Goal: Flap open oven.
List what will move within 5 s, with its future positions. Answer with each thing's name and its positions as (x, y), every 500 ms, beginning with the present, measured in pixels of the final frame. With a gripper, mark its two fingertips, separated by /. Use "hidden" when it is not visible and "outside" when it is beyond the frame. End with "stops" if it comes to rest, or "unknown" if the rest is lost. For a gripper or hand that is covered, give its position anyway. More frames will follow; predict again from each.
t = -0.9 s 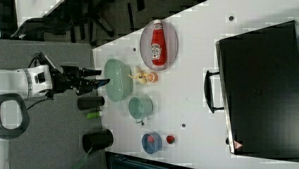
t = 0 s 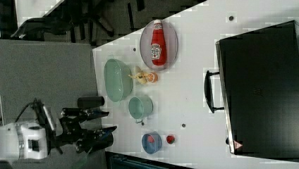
oven door with black handle: (223, 91) (223, 91) (223, 91) (223, 91) (223, 91) (223, 91) (223, 91) (220, 90) (216, 90) (212, 90) (212, 90)
black robot gripper: (109, 113)/(117, 127) (126, 109)/(133, 118) (144, 104)/(148, 110) (169, 101)/(173, 103) (199, 99)/(203, 99) (218, 97)/(223, 95) (219, 96)/(223, 95) (214, 95)/(217, 94) (207, 95)/(210, 94) (201, 94)/(203, 93) (200, 95)/(203, 94)

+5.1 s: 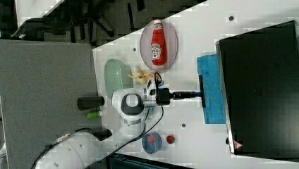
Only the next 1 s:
black robot gripper: (200, 95)/(203, 94) (174, 89)/(177, 89) (147, 94)/(150, 97)

